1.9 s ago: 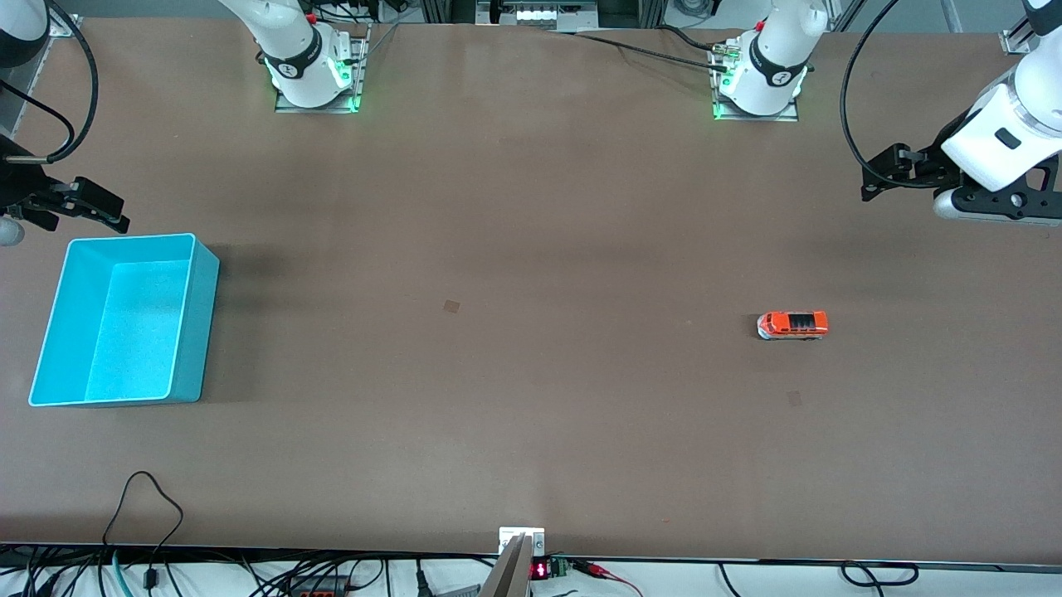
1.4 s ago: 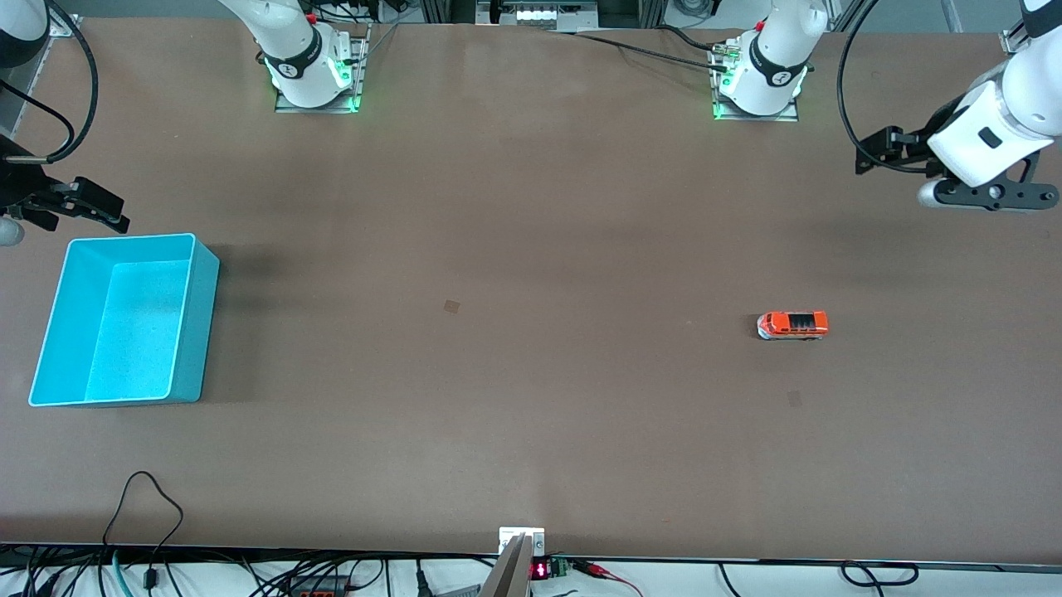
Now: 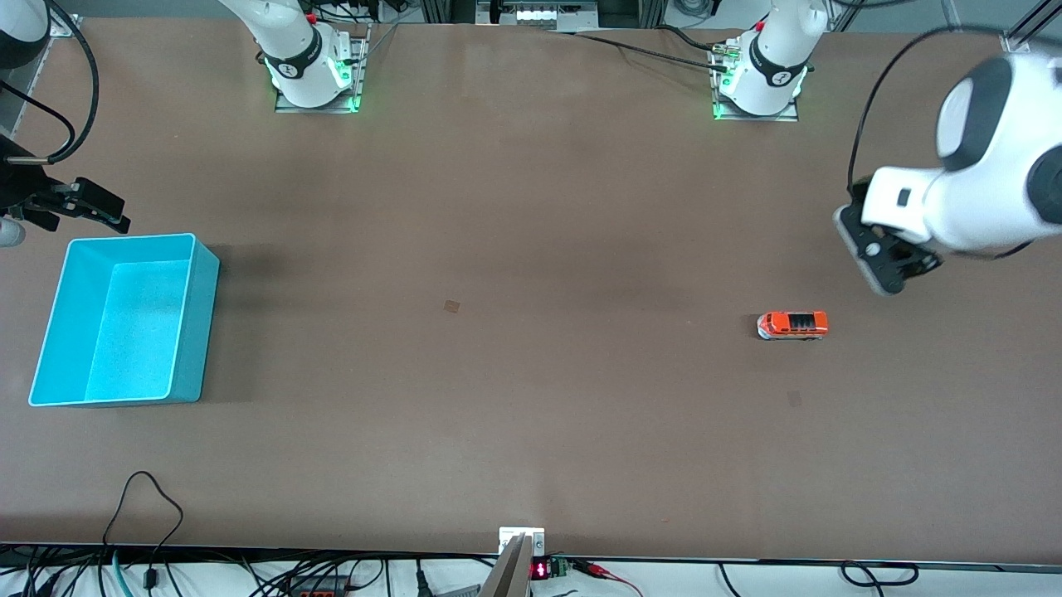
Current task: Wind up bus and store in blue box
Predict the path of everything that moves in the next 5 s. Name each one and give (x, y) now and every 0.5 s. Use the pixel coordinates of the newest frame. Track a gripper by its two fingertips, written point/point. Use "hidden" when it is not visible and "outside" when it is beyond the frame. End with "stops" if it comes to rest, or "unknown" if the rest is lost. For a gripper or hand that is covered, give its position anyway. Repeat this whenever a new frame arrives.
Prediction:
orange toy bus: (793, 325) (793, 325) (793, 325) (793, 325) (793, 325) (793, 325) (794, 323) (805, 324) (836, 324) (861, 325) (874, 325)
robot's left gripper: (851, 209)/(880, 258) (829, 270)/(840, 319) (804, 281)/(811, 325) (805, 291)/(811, 334) (802, 299)/(807, 341) (795, 303)/(799, 339) (795, 312)/(797, 334) (803, 312)/(806, 334) (842, 311)/(847, 333) (861, 311)/(865, 334) (876, 312)/(880, 335)

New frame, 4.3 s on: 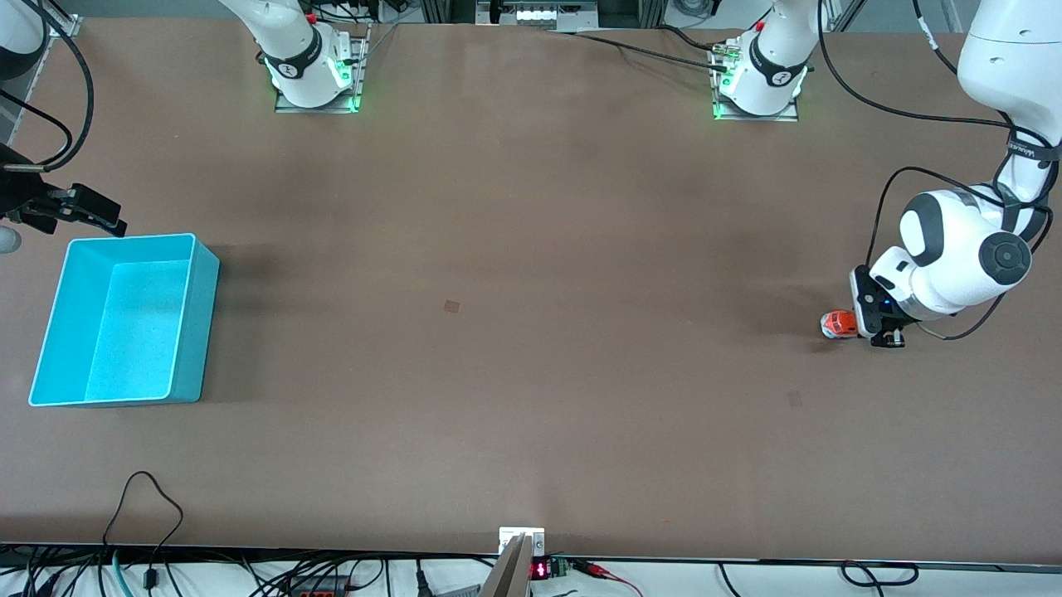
orange toy bus: (856, 325) (869, 325) (880, 325) (866, 325) (777, 325) (637, 325) (452, 327) (259, 328) (244, 328) stops
robot's left gripper: (858, 311)/(862, 334) (870, 312)/(874, 334) (886, 313)/(890, 335) (883, 309)/(889, 339) (887, 308)/(894, 349) (887, 307)/(894, 348) (884, 305)/(892, 346) (884, 304)/(892, 345) (884, 303)/(893, 344) (893, 271)/(911, 315) (904, 234)/(933, 279)
robot's right gripper: (57, 228)/(120, 231) (55, 230)/(118, 233) (55, 231)/(118, 234) (55, 231)/(118, 234) (55, 231)/(118, 234) (55, 231)/(119, 234) (55, 231)/(119, 234) (53, 234)/(116, 237) (54, 234)/(117, 238) (60, 241)/(121, 245) (107, 266)/(162, 268)

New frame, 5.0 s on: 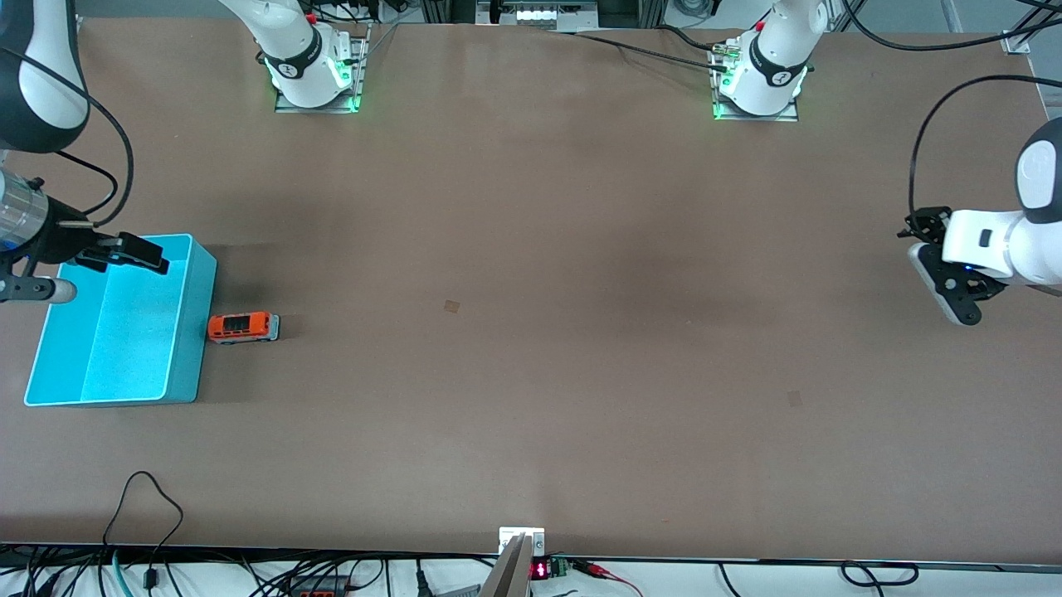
orange toy bus: (244, 328) (244, 328) (244, 328) (244, 328) (244, 328) (244, 328) (244, 328) (245, 331) (231, 344) (182, 350) (121, 337)
robot's left gripper: (903, 233)/(933, 278) (879, 195)/(929, 227) (887, 200)/(953, 216) (875, 218)/(945, 226) (872, 213)/(939, 220) (868, 207)/(933, 214) (866, 207)/(931, 213) (864, 208)/(930, 214) (857, 207)/(923, 214) stops
robot's right gripper: (108, 266)/(163, 268) (157, 297)/(210, 288) (180, 330)/(223, 301) (206, 347)/(228, 304) (224, 353)/(236, 309) (232, 346)/(242, 303) (234, 346)/(243, 305) (239, 342)/(244, 317) (224, 359)/(237, 334) (160, 355)/(188, 338) (108, 333)/(139, 327)

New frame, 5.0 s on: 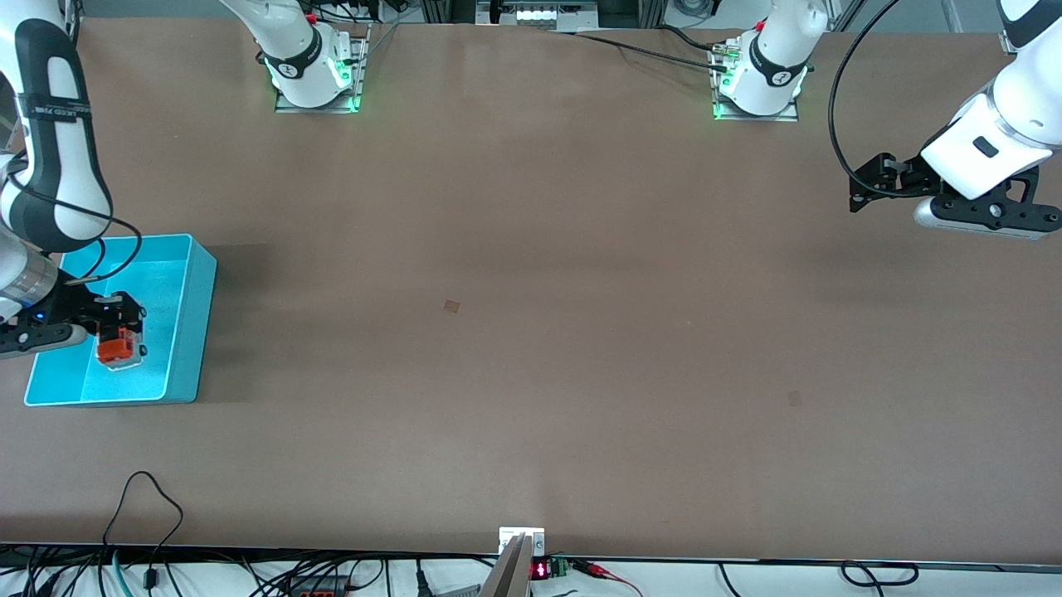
robot's right gripper: (108, 332)/(138, 326) (120, 320)/(146, 321) (124, 323)/(150, 325) (124, 328)/(152, 330) (107, 328)/(149, 332) (67, 316)/(114, 316) (68, 283)/(123, 286) (10, 221)/(71, 229) (38, 212)/(100, 219) (37, 208)/(100, 214) (54, 227)/(115, 233)

